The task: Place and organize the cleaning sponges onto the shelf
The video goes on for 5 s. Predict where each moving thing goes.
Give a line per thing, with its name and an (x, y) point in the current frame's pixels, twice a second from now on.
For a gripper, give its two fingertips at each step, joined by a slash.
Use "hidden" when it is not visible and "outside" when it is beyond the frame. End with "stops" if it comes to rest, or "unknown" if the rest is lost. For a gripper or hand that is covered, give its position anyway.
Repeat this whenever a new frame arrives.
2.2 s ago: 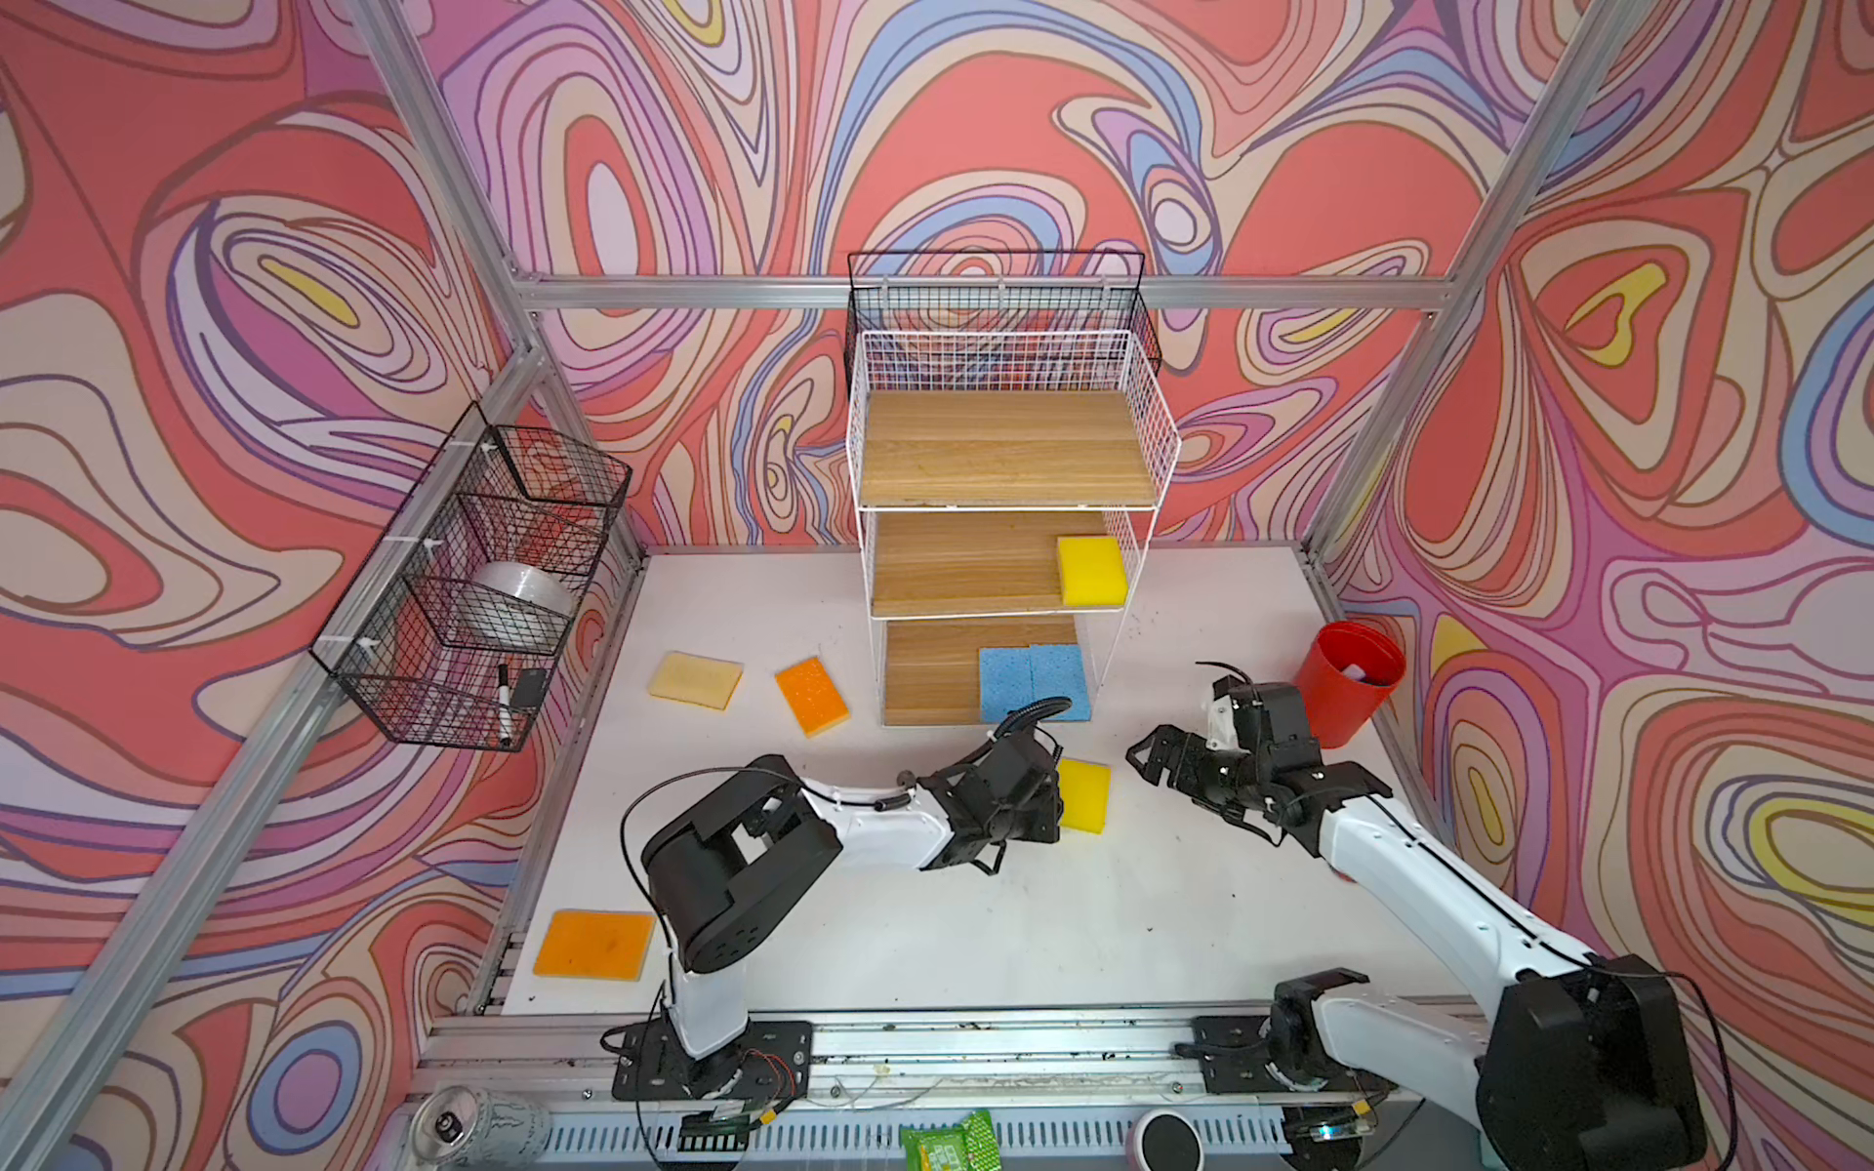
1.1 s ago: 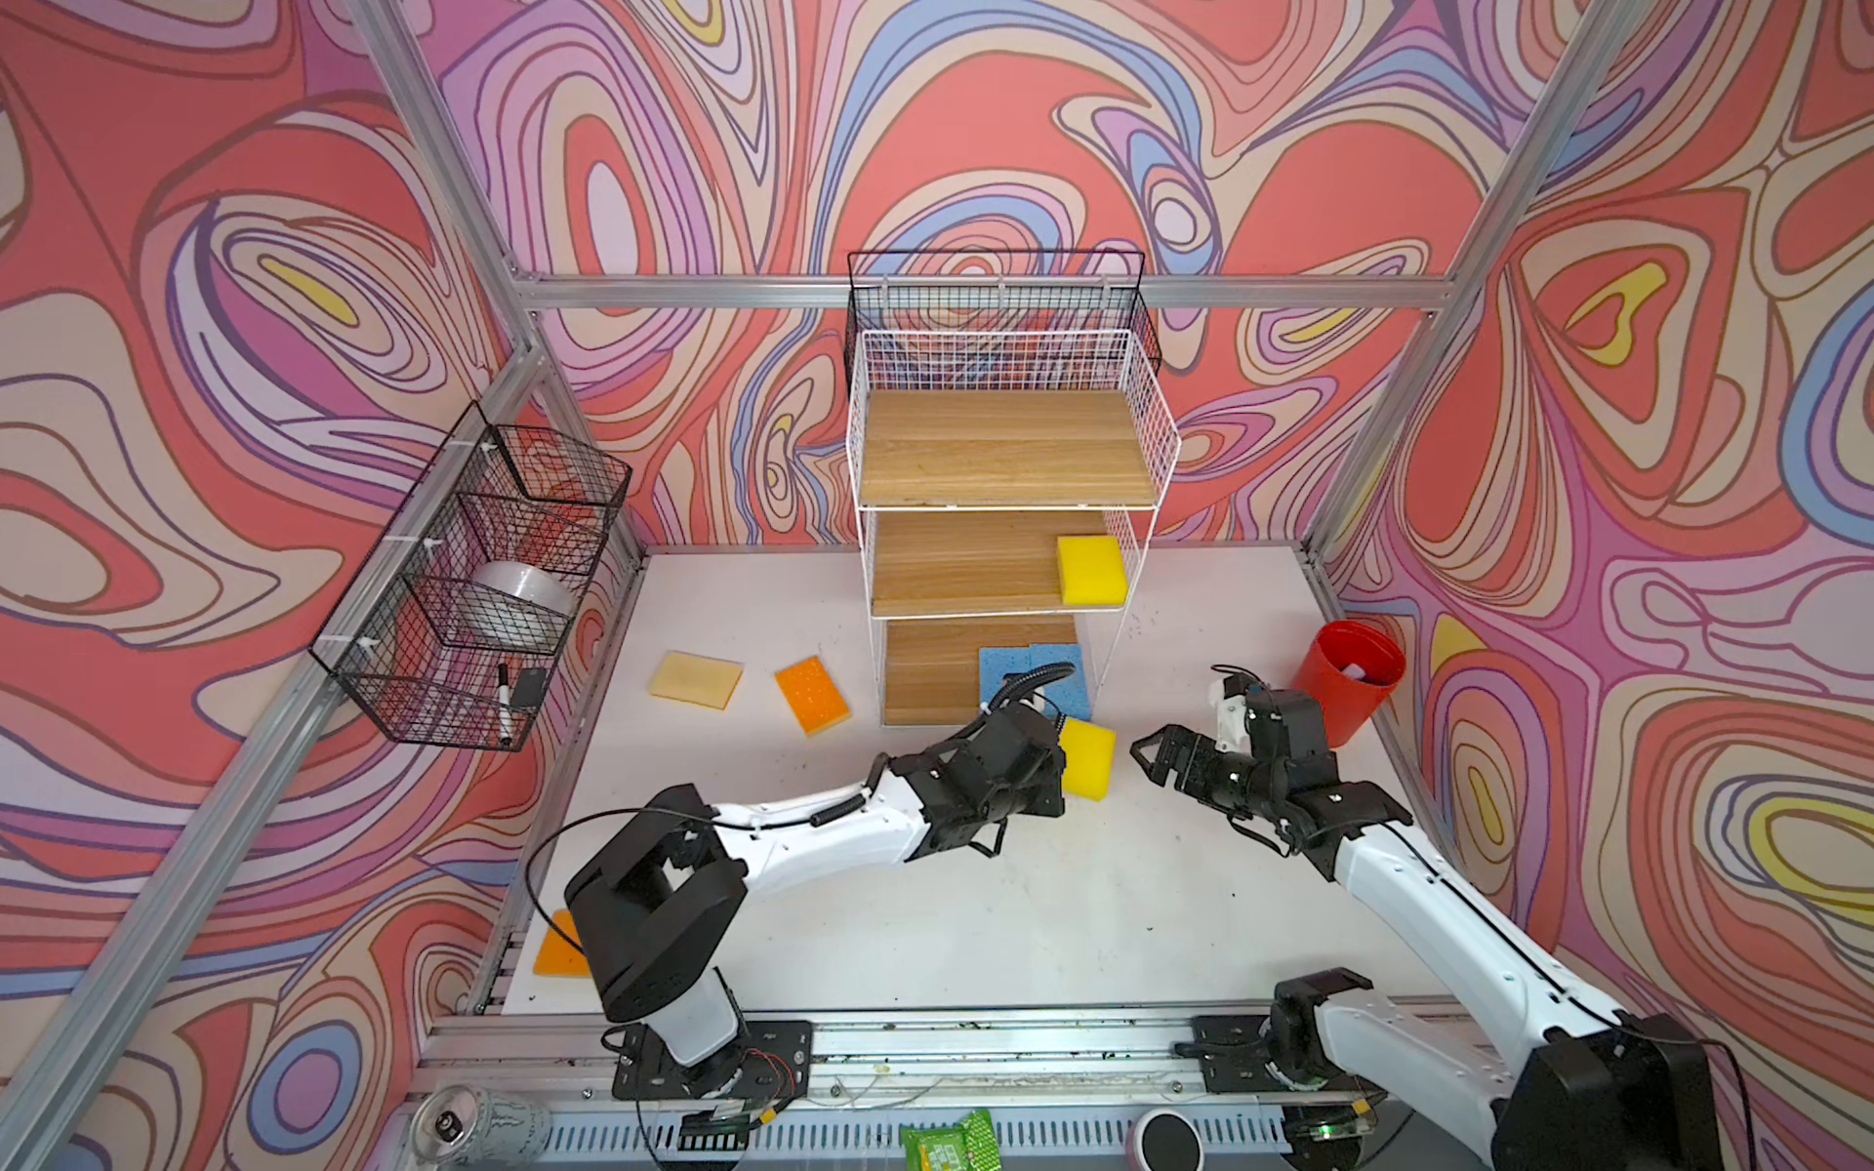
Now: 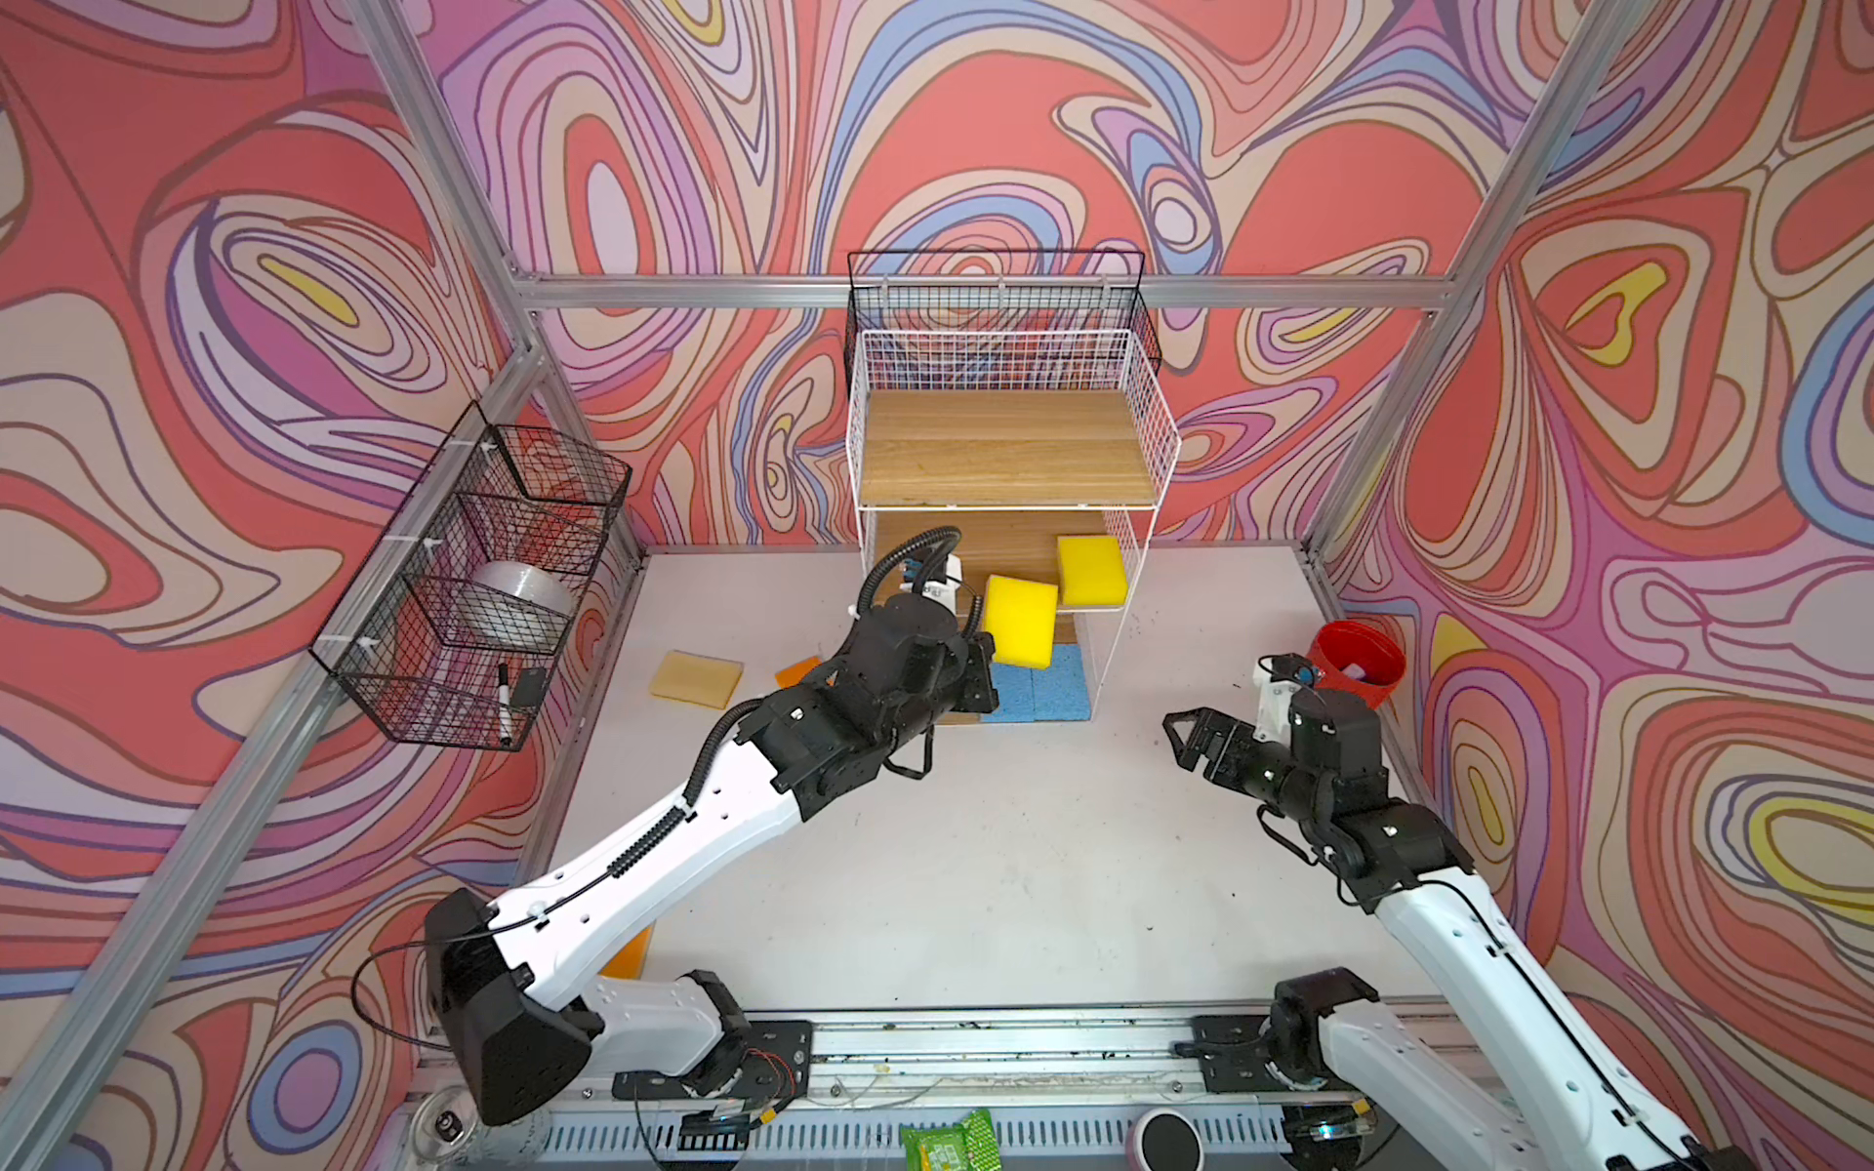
yellow sponge: (1019, 621) (1024, 599) (1029, 576) stops
robot's left gripper: (991, 641)/(992, 641) (996, 615)/(997, 615) (1002, 588)/(1003, 588) (1010, 596)/(1011, 596) (1006, 594)/(1007, 593) (999, 592)/(999, 592) (1005, 590)/(1006, 590) (1007, 588)/(1008, 588) (995, 590)/(1022, 582) (964, 590)/(1010, 576) (921, 639)/(990, 622)
robot's right gripper: (1167, 720)/(1226, 741) (1163, 713)/(1221, 733) (1160, 712)/(1217, 732) (1160, 712)/(1215, 732) (1159, 712)/(1214, 731) (1158, 713)/(1214, 732) (1157, 714)/(1213, 733) (1157, 714)/(1212, 733) (1157, 714)/(1212, 732) (1156, 714)/(1211, 732) (1172, 705)/(1182, 707)

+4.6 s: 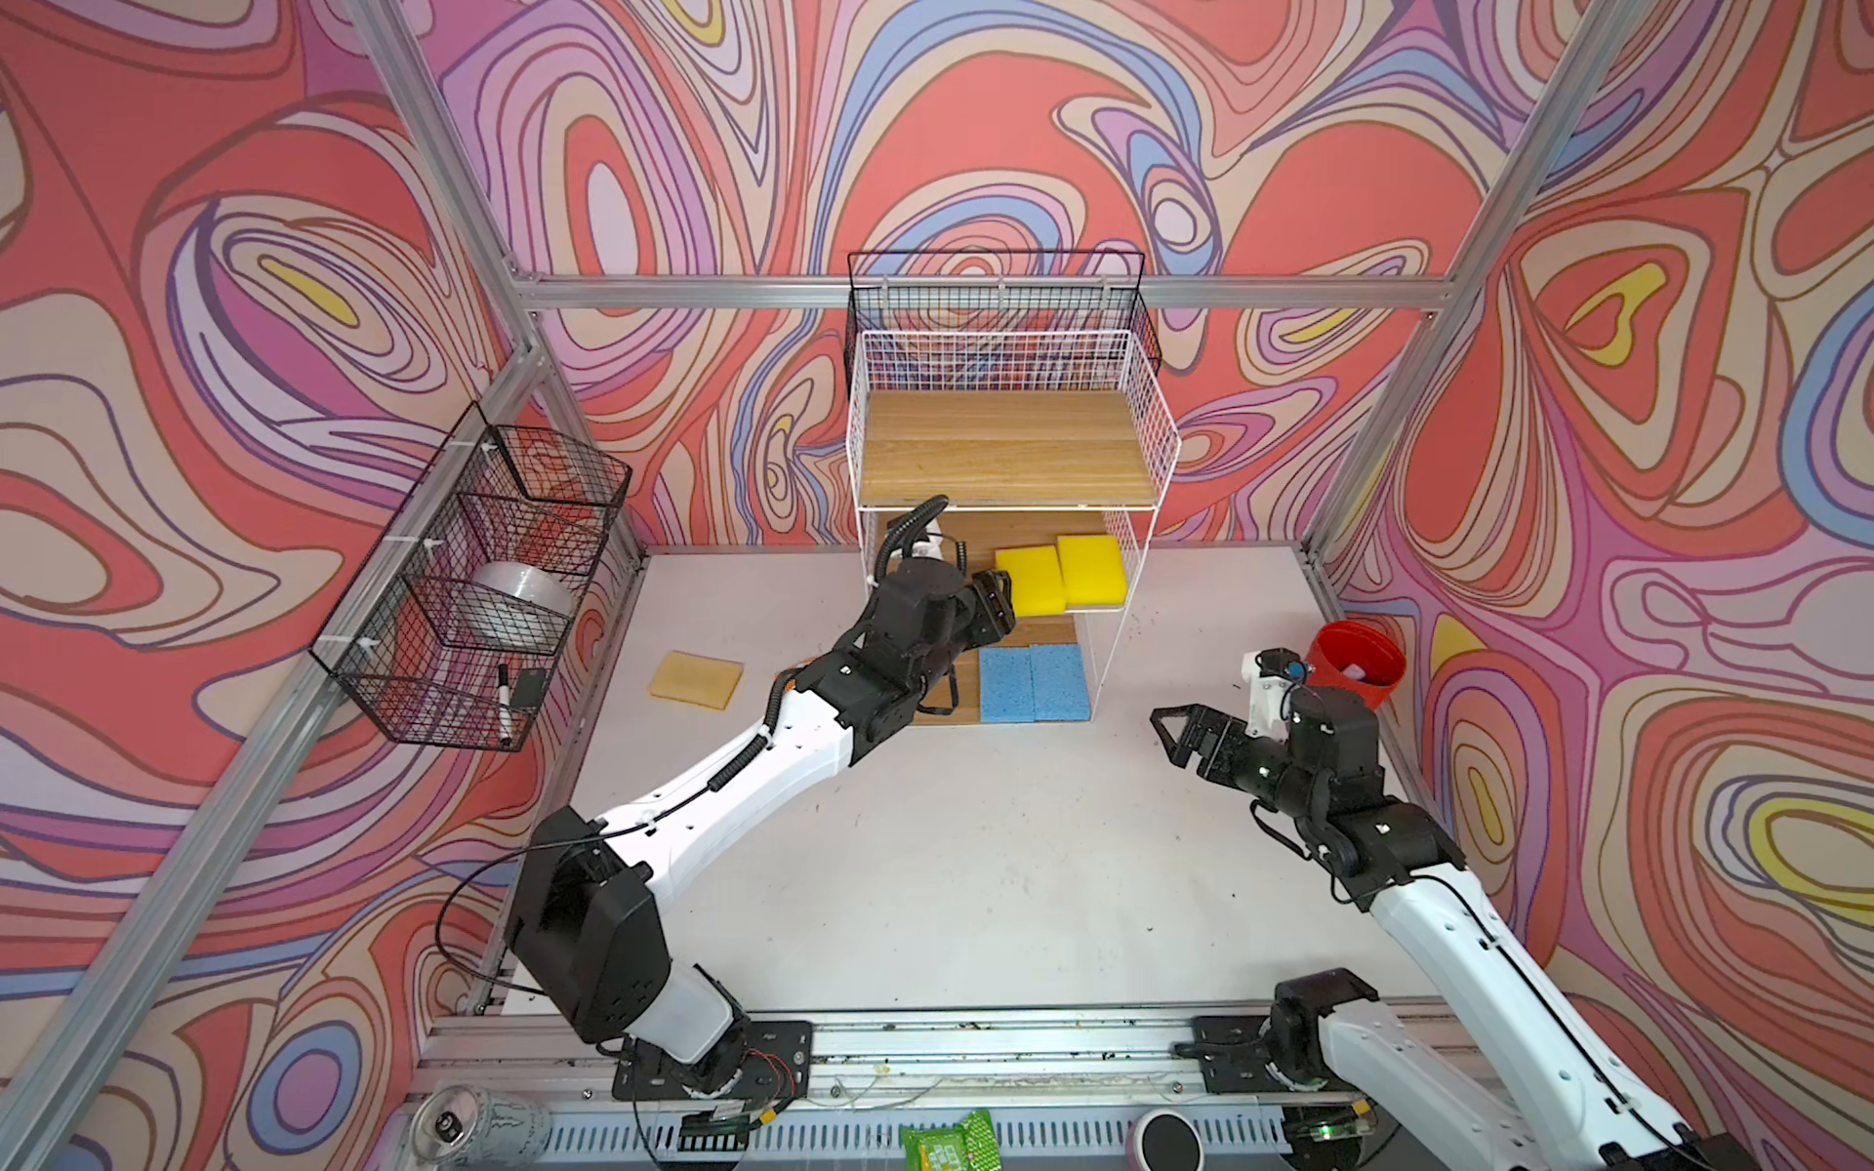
robot's left gripper: (961, 591)/(1008, 577) (917, 645)/(986, 629) (898, 674)/(966, 661) (862, 687)/(929, 670) (851, 686)/(916, 668) (846, 687)/(909, 668) (843, 684)/(906, 665) (836, 687)/(898, 666) (797, 725)/(861, 697) (755, 774)/(808, 737) (765, 752)/(820, 719)
robot's right gripper: (1154, 714)/(1208, 732) (1171, 701)/(1175, 702) (1107, 693)/(1107, 693) (1064, 654)/(1064, 654) (1038, 627)/(1038, 627) (1028, 611)/(1028, 611) (1024, 605)/(1025, 605) (1014, 610)/(1027, 611) (1075, 670)/(1104, 670) (1137, 714)/(1184, 720) (1133, 710)/(1183, 722)

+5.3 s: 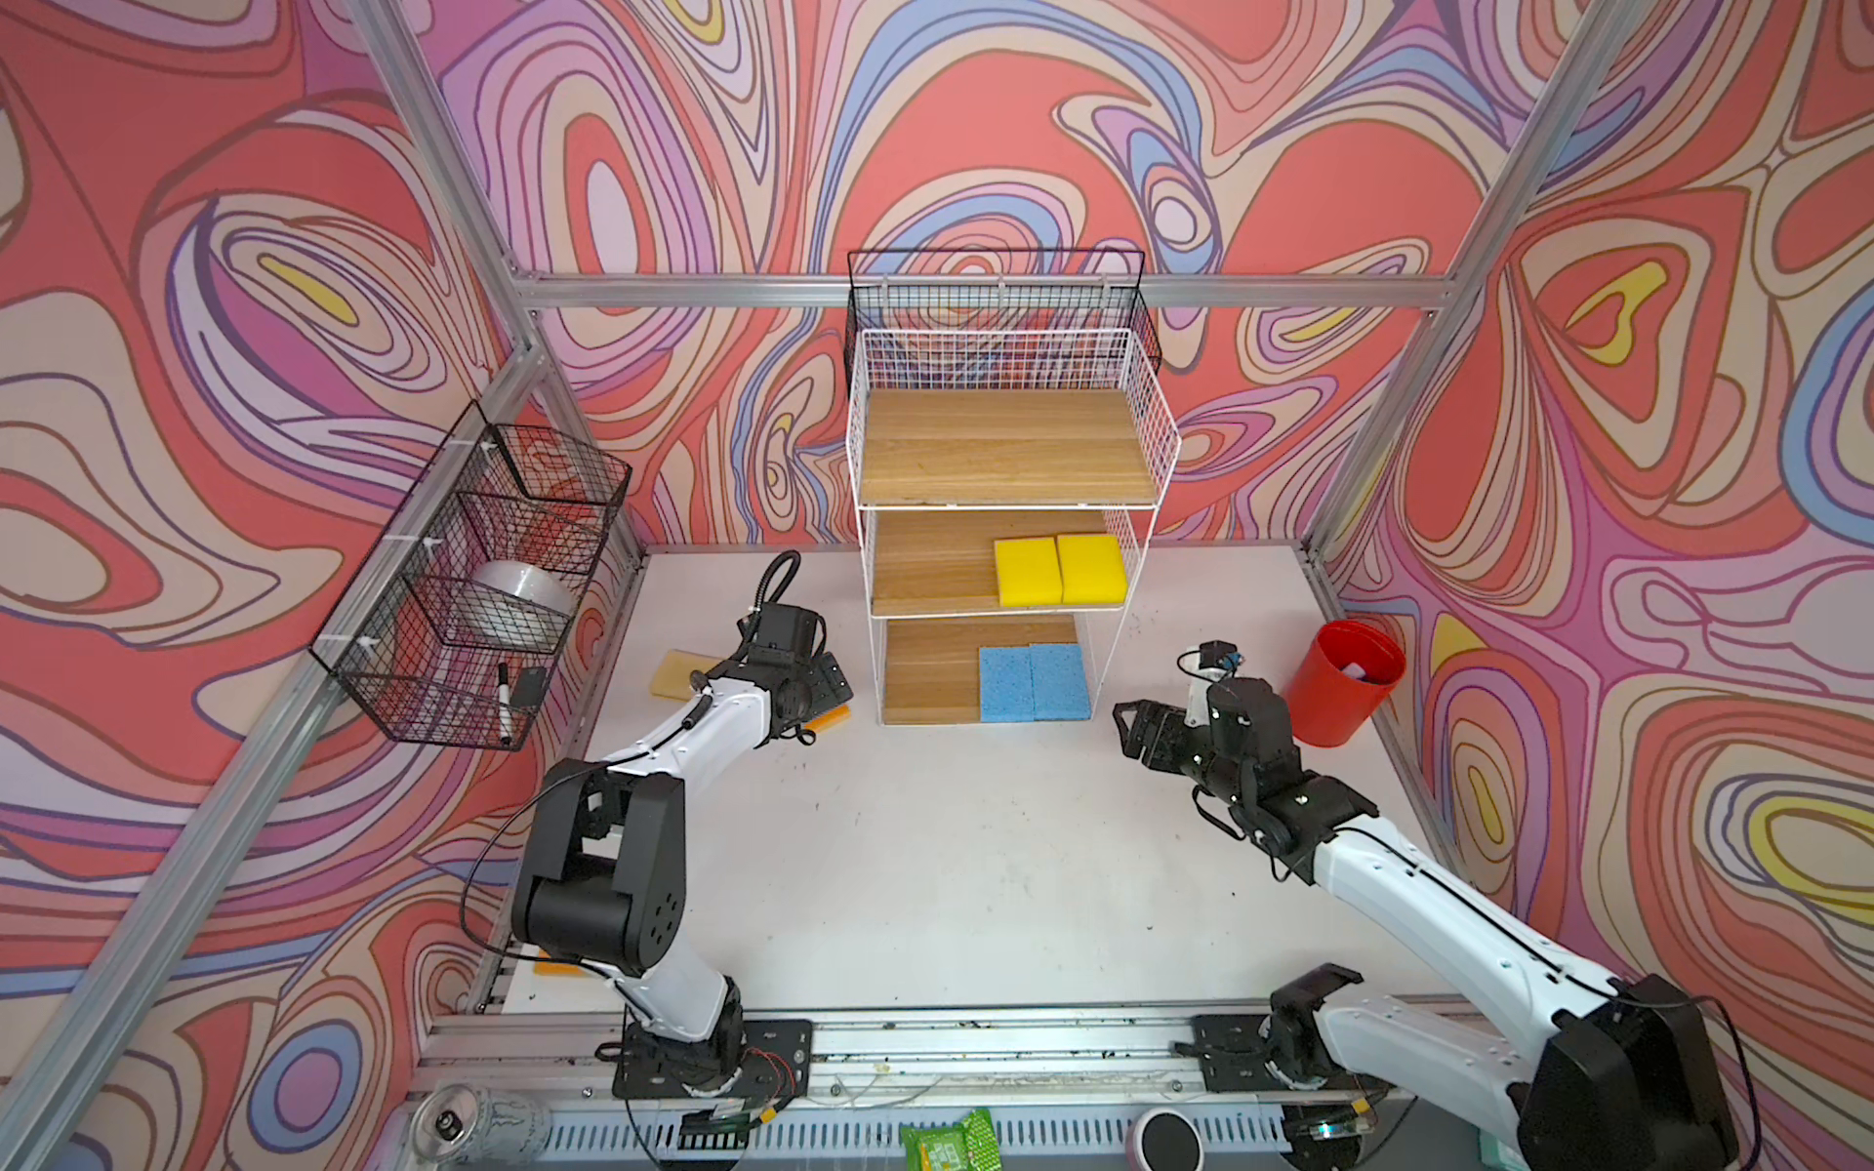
orange sponge: (811, 694) (811, 694) (811, 694) (807, 694) (803, 694) (799, 694) (803, 652) (806, 610) (826, 564) (916, 501) (1001, 446)
robot's left gripper: (771, 717)/(832, 685) (781, 706)/(840, 677) (780, 697)/(834, 674) (779, 700)/(828, 680) (782, 702)/(822, 685) (771, 684)/(812, 666) (734, 669)/(780, 650) (755, 639)/(804, 628) (809, 538)/(864, 537) (912, 465)/(968, 473) (978, 418)/(1035, 430)

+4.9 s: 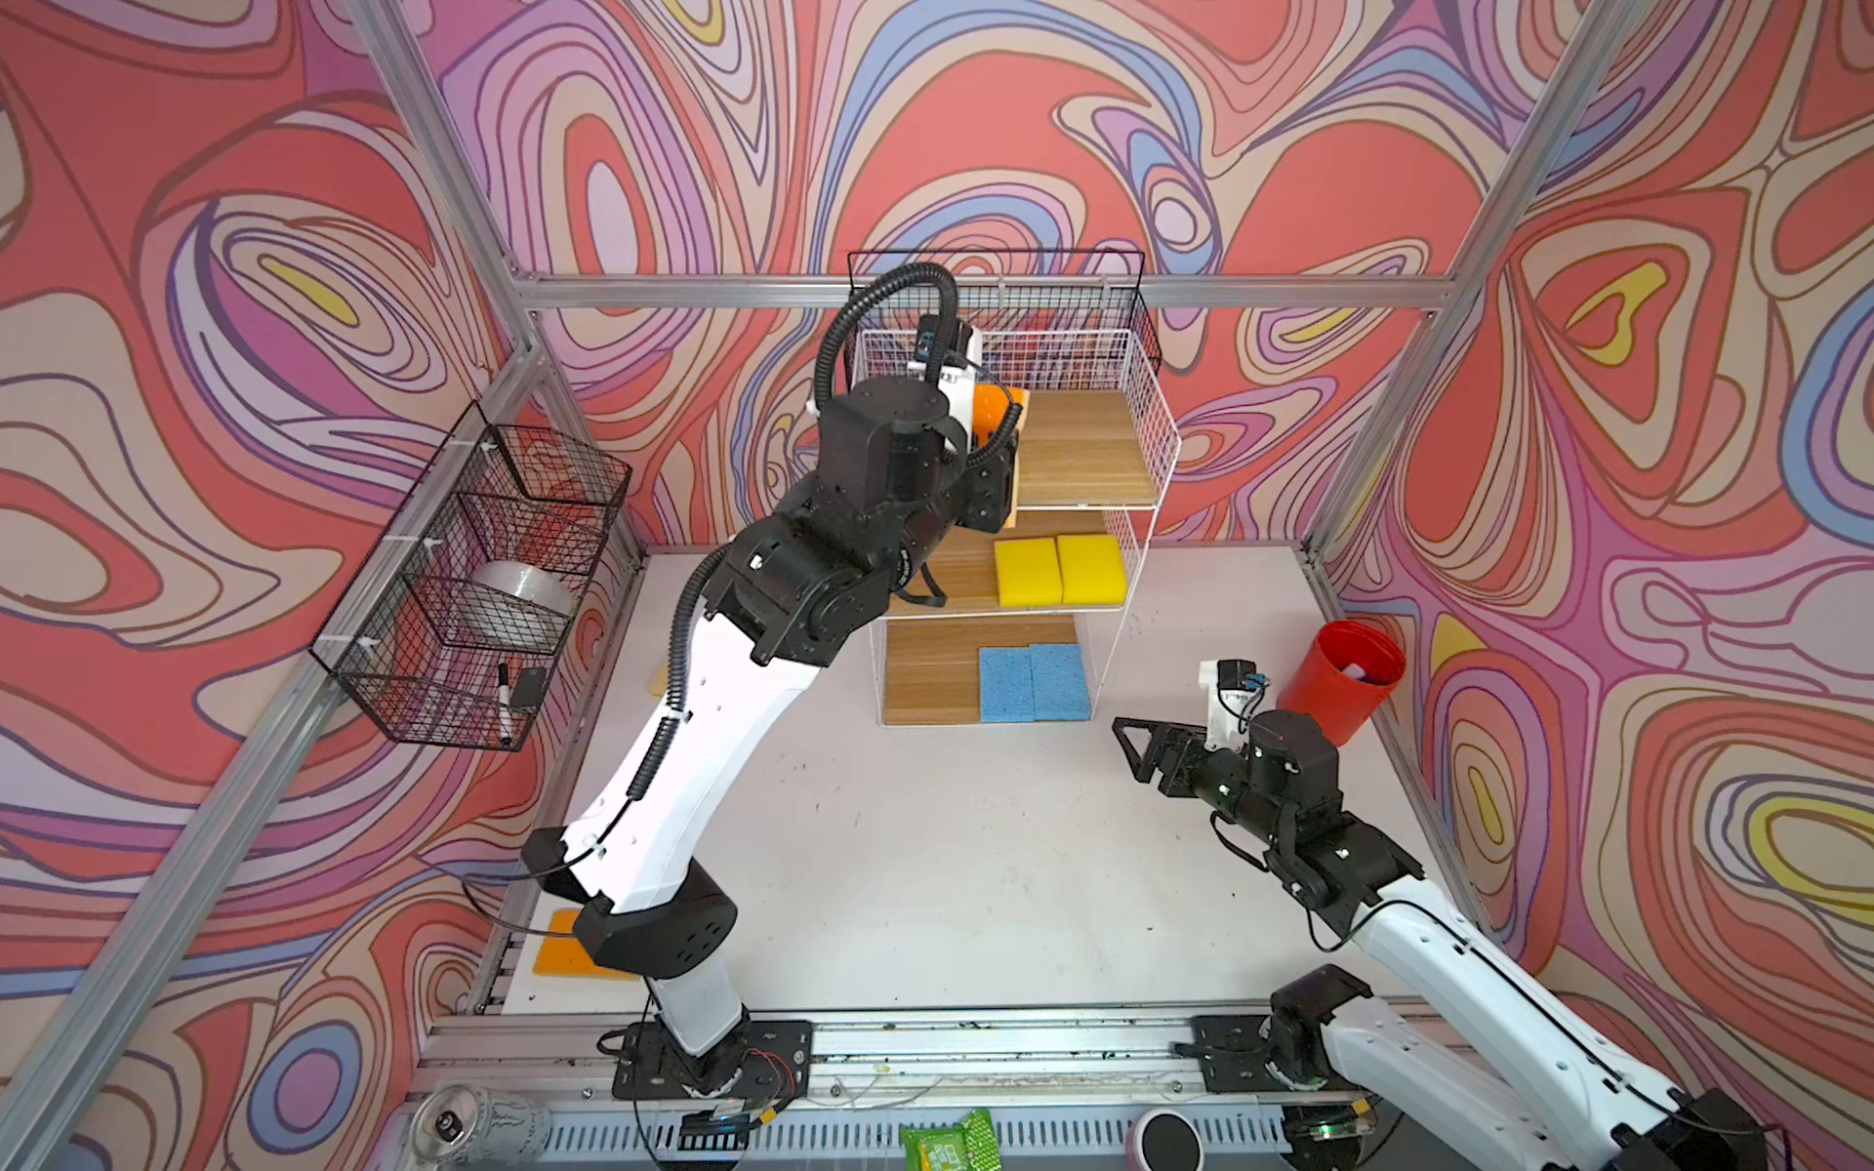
orange sponge: (987, 454) (1041, 420) (1022, 415) (1023, 424) (1024, 434) stops
robot's left gripper: (963, 425)/(1019, 436) (1010, 399)/(1065, 409) (994, 395)/(1049, 402) (985, 404)/(1067, 412) (982, 405)/(1071, 415) (908, 480)/(998, 493) (839, 639)/(920, 649) (814, 712)/(890, 717) (810, 747)/(880, 748) stops
robot's right gripper: (1116, 723)/(1162, 728) (1109, 729)/(1156, 734) (1102, 730)/(1149, 735) (1101, 729)/(1148, 734) (1103, 733)/(1153, 736) (1107, 715)/(1151, 708) (1051, 667)/(1104, 650) (1018, 580)/(1071, 565) (924, 489)/(1028, 470) (962, 440)/(1058, 444) (984, 443)/(1077, 450)

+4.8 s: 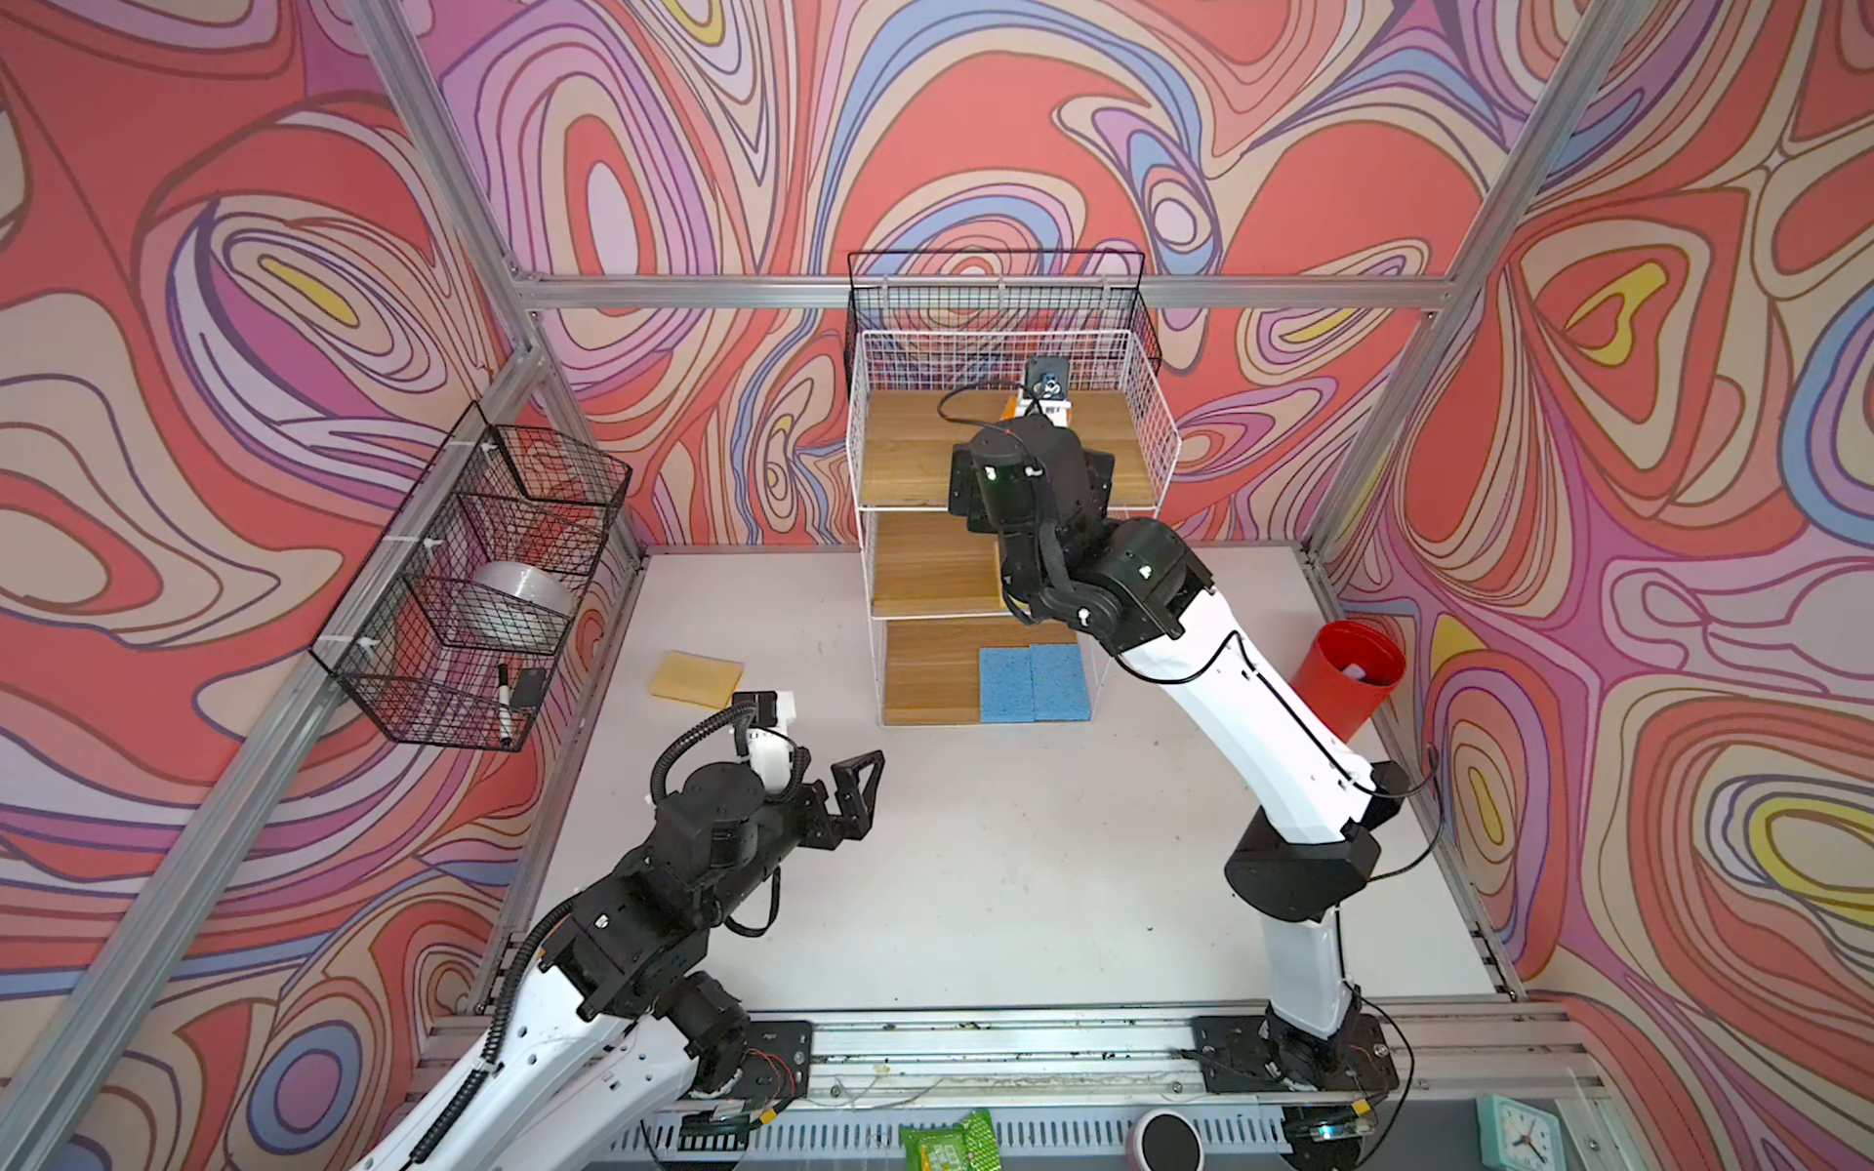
orange sponge: (1025, 442) (1026, 442) (1028, 442) (1032, 443) (1054, 450) (1083, 463) (1106, 468) (1102, 468) (1091, 460) stops
robot's right gripper: (980, 446)/(1074, 452) (971, 453)/(1060, 459) (982, 442)/(1068, 451) (1002, 441)/(1057, 447) (1017, 456)/(1074, 459) (1047, 476)/(1105, 475) (1075, 476)/(1134, 475) (1074, 468)/(1135, 466) (1056, 462)/(1116, 459) (1051, 457)/(1130, 457) (1040, 465)/(1127, 462)

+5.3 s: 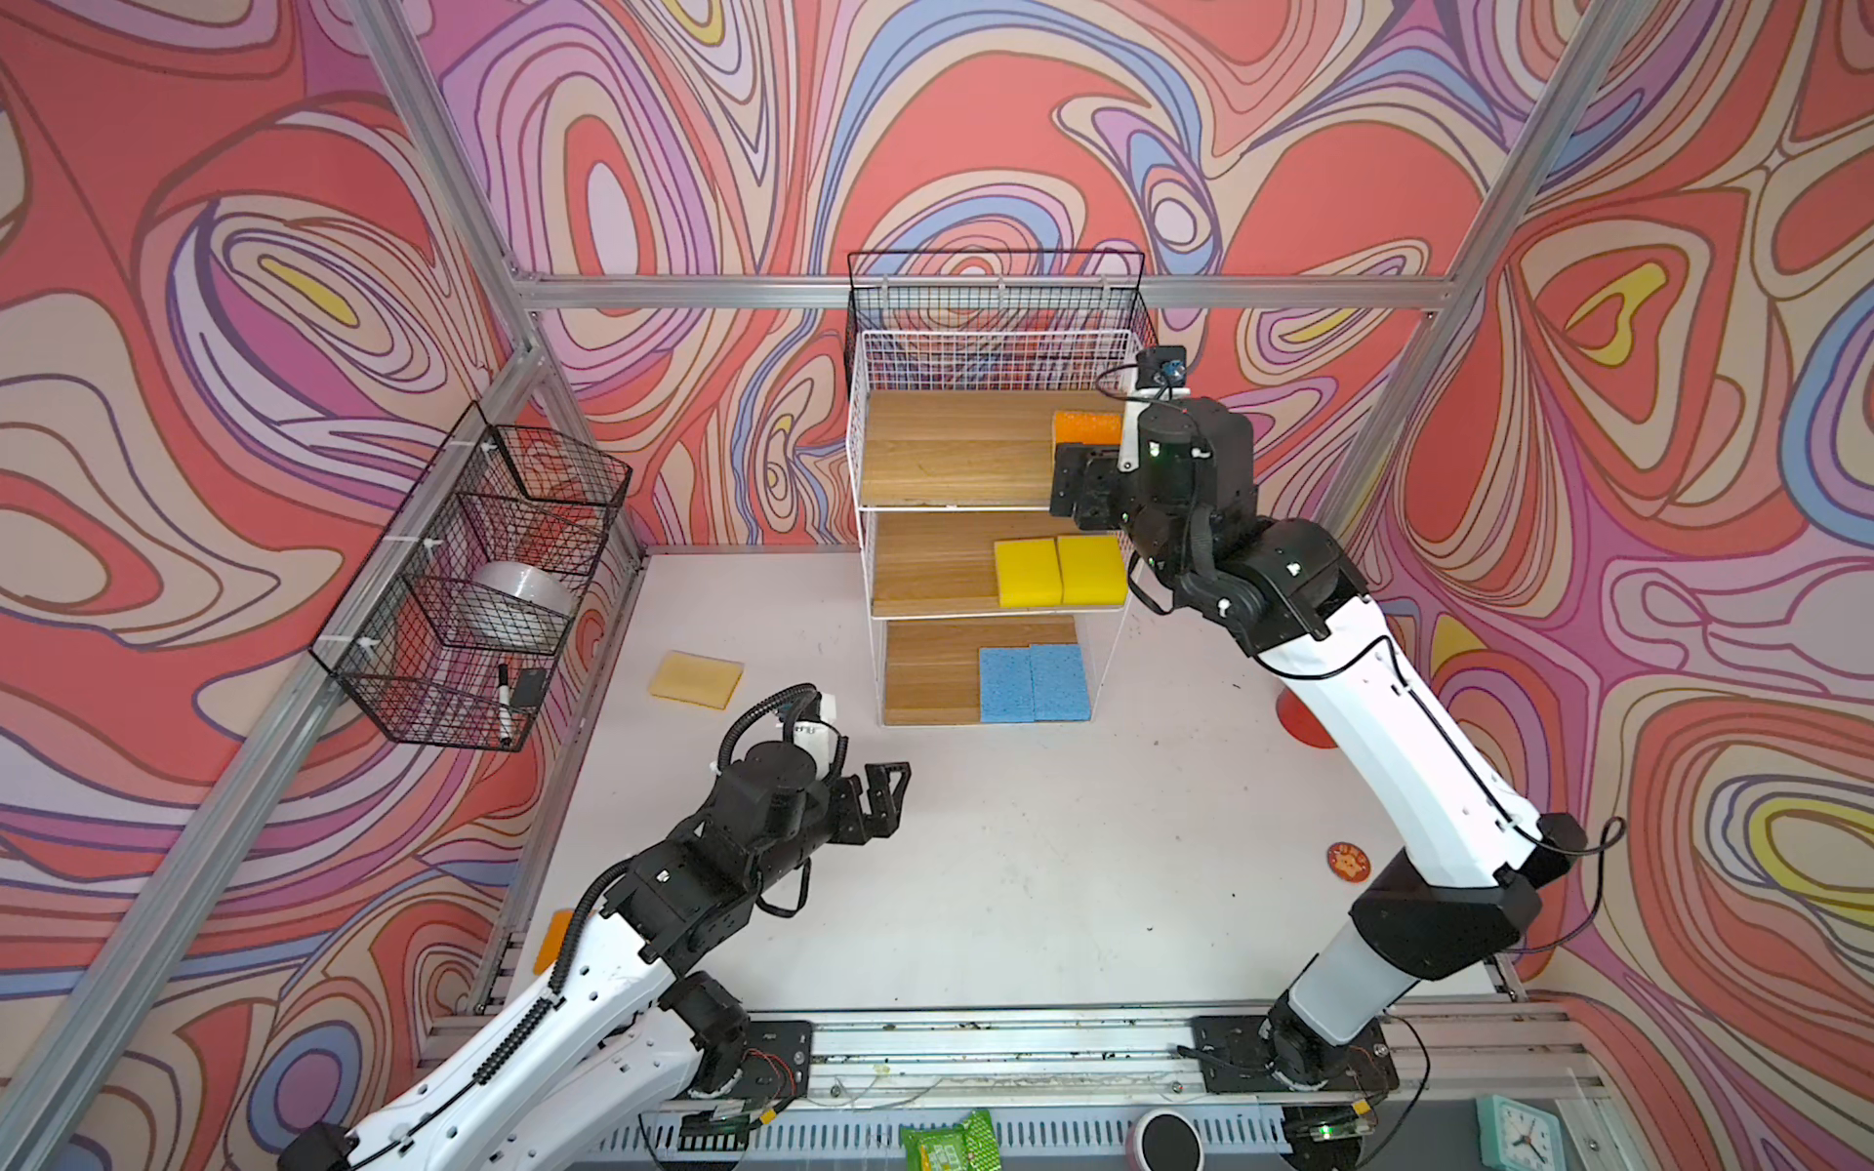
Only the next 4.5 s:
robot's left gripper: (842, 768)/(907, 768) (844, 763)/(909, 764) (842, 761)/(906, 762) (840, 767)/(904, 768) (840, 769)/(903, 769) (840, 769)/(903, 769) (841, 770)/(905, 770) (843, 770)/(908, 770) (809, 733)/(887, 735) (753, 720)/(836, 708)
robot's right gripper: (1061, 449)/(1153, 448) (1082, 415)/(1150, 411) (1018, 451)/(1094, 435) (1013, 454)/(1083, 437) (1034, 446)/(1099, 432) (1045, 449)/(1108, 437) (1066, 451)/(1130, 437) (1056, 454)/(1130, 436) (1058, 435)/(1144, 418) (1034, 599)/(1110, 572)

